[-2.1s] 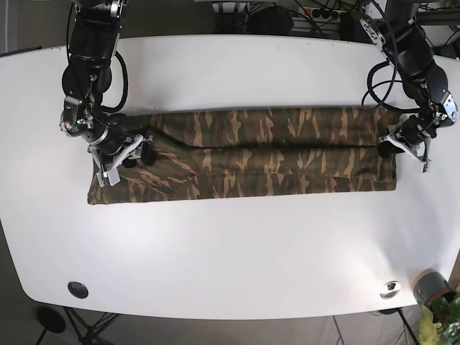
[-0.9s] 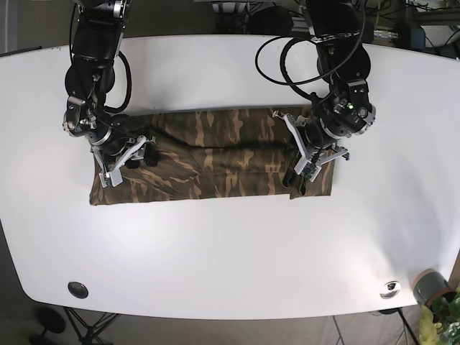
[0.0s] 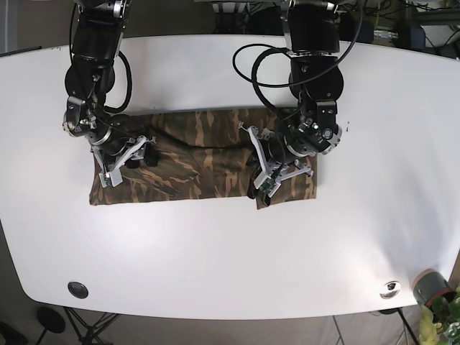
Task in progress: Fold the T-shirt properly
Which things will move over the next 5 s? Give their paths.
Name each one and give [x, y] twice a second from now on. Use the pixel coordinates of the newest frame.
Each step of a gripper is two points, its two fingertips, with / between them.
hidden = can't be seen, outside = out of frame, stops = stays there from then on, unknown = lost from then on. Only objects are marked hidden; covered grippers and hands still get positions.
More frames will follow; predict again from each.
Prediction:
camouflage T-shirt: [207, 155] [206, 156] [206, 156] [205, 156] [205, 157] [205, 157] [205, 157] [205, 157] [203, 158] [193, 162] [178, 167]
robot's left gripper: [252, 168]/[250, 167] [241, 173]/[222, 159] [255, 189]/[234, 173] [319, 177]/[298, 165] [318, 164]/[303, 157] [318, 165]/[303, 158] [318, 165]/[303, 158] [318, 165]/[303, 158] [317, 165]/[303, 158] [290, 165]/[276, 155] [256, 172]/[241, 163]
robot's right gripper: [153, 163]/[137, 164] [153, 163]/[137, 164] [152, 164]/[136, 165] [120, 191]/[99, 187] [87, 192]/[70, 178] [95, 174]/[80, 159] [112, 174]/[96, 160] [115, 171]/[106, 163] [105, 173]/[103, 172] [104, 186]/[101, 185] [157, 186]/[154, 187]

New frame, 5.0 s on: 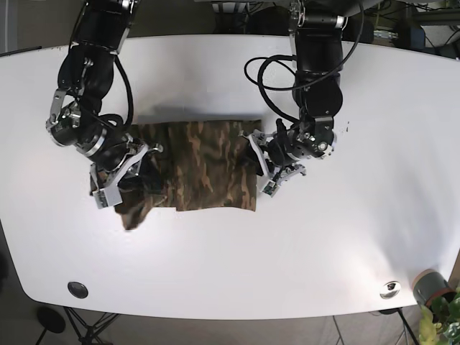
camouflage T-shirt: [178, 167] [185, 162] [186, 162] [185, 161] [185, 161] [188, 161] [204, 160] [206, 160] stops
robot's left gripper: [256, 172]/[241, 163] [239, 167]/[225, 157] [238, 167]/[225, 157] [238, 167]/[225, 157] [241, 176]/[227, 165] [269, 188]/[254, 178] [333, 192]/[317, 185] [334, 191]/[318, 184] [334, 190]/[317, 183] stops
robot's right gripper: [157, 186]/[154, 187] [206, 176]/[203, 177] [215, 180]/[212, 181] [225, 180]/[196, 188] [164, 181]/[129, 183] [201, 157]/[167, 160] [270, 129]/[243, 142] [263, 150]/[235, 168] [244, 155]/[217, 169] [247, 142]/[236, 150] [254, 152]/[252, 153]

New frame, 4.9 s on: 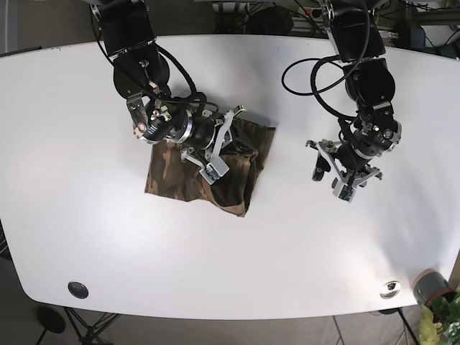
camouflage T-shirt: [206, 160] [217, 157] [226, 154] [226, 153] [227, 153] [227, 153] [227, 153] [226, 170] [238, 174] [243, 174] [244, 173]
navy T-shirt with white stripes: hidden hidden hidden hidden hidden hidden hidden hidden hidden [2, 265] [4, 284]
robot's left gripper: [333, 188]/[317, 180] [333, 184]/[317, 177] [338, 190]/[321, 183] [283, 200]/[268, 187] [257, 175]/[243, 162] [263, 156]/[250, 144] [264, 165]/[251, 153] [270, 190]/[257, 180] [261, 205]/[249, 194] [268, 221]/[255, 209] [260, 233]/[233, 218]
robot's right gripper: [248, 149]/[246, 150] [279, 153]/[274, 157] [298, 141]/[273, 159] [216, 185]/[195, 191] [178, 181]/[172, 181] [171, 172]/[165, 172] [171, 171]/[165, 171] [176, 153]/[171, 154] [213, 136]/[208, 137] [222, 133]/[217, 135] [193, 156]/[187, 158]

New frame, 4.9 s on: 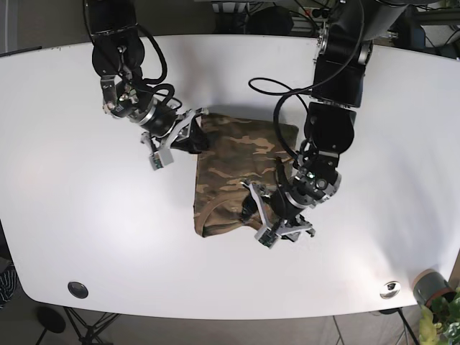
camouflage T-shirt: [244, 173] [244, 173] [241, 176] [310, 169] [379, 162] [435, 145] [449, 130] stops
navy T-shirt with white stripes: [4, 286] [4, 277] hidden hidden hidden hidden hidden hidden [57, 302] [158, 243] [232, 200]
robot's left gripper: [262, 235]/[241, 220] [262, 218]/[227, 210] [263, 191]/[232, 181] [310, 187]/[281, 176] [398, 181]/[371, 167] outside/[439, 137] outside/[455, 140] [449, 195]/[420, 185] [372, 201]/[341, 193] [322, 146]/[289, 136] [323, 119]/[291, 108]
robot's right gripper: [203, 150]/[198, 152] [164, 171]/[159, 172] [162, 172]/[157, 173] [163, 172]/[157, 173] [163, 174]/[157, 174] [165, 178]/[160, 178] [166, 177]/[161, 178] [153, 182]/[147, 183] [116, 181]/[109, 183] [116, 129]/[110, 130] [121, 107]/[114, 108]

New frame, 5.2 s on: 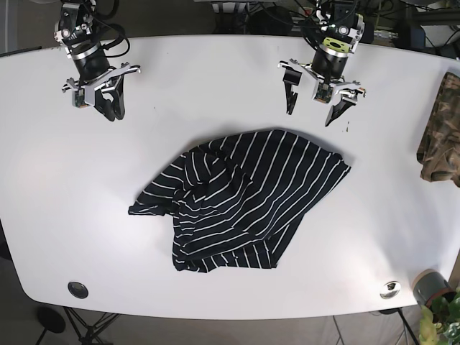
navy T-shirt with white stripes: [238, 198] [238, 198] [238, 198] [238, 198] [238, 198] [238, 198] [238, 198] [238, 198] [239, 197] [233, 201] [218, 218]
robot's left gripper: [326, 124]/[294, 114] [330, 155]/[298, 146] [332, 158]/[300, 150] [332, 151]/[300, 143] [330, 148]/[298, 140] [330, 147]/[299, 139] [330, 147]/[299, 138] [330, 147]/[299, 138] [331, 148]/[299, 139] [340, 160]/[308, 154] [340, 167]/[308, 163]
robot's right gripper: [120, 119]/[113, 120] [129, 154]/[110, 156] [149, 200]/[128, 204] [143, 211]/[124, 214] [153, 205]/[136, 215] [169, 203]/[152, 213] [165, 202]/[148, 211] [167, 204]/[150, 213] [163, 203]/[161, 204] [159, 222]/[156, 223] [142, 281]/[138, 284]

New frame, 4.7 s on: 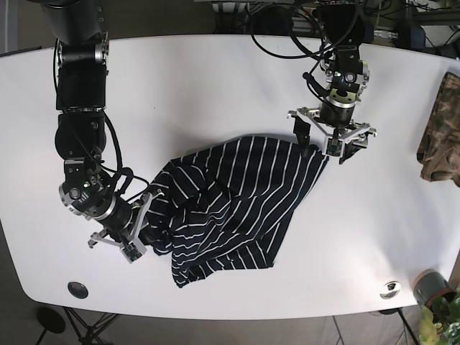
navy T-shirt with white stripes: [229, 205] [211, 227] [184, 242] [164, 246] [159, 242] [155, 237] [154, 237] [153, 237] [156, 241] [159, 245] [176, 248]
robot's left gripper: [341, 163]/[308, 157] [350, 176]/[317, 174] [346, 191]/[314, 189] [302, 218]/[270, 211] [254, 228]/[225, 218] [246, 224]/[219, 215] [226, 219]/[200, 211] [220, 216]/[195, 209] [224, 217]/[221, 217] [252, 239]/[251, 239] [314, 270]/[313, 270]
robot's right gripper: [151, 239]/[148, 241] [135, 308]/[132, 310] outside outside outside outside outside outside outside outside outside

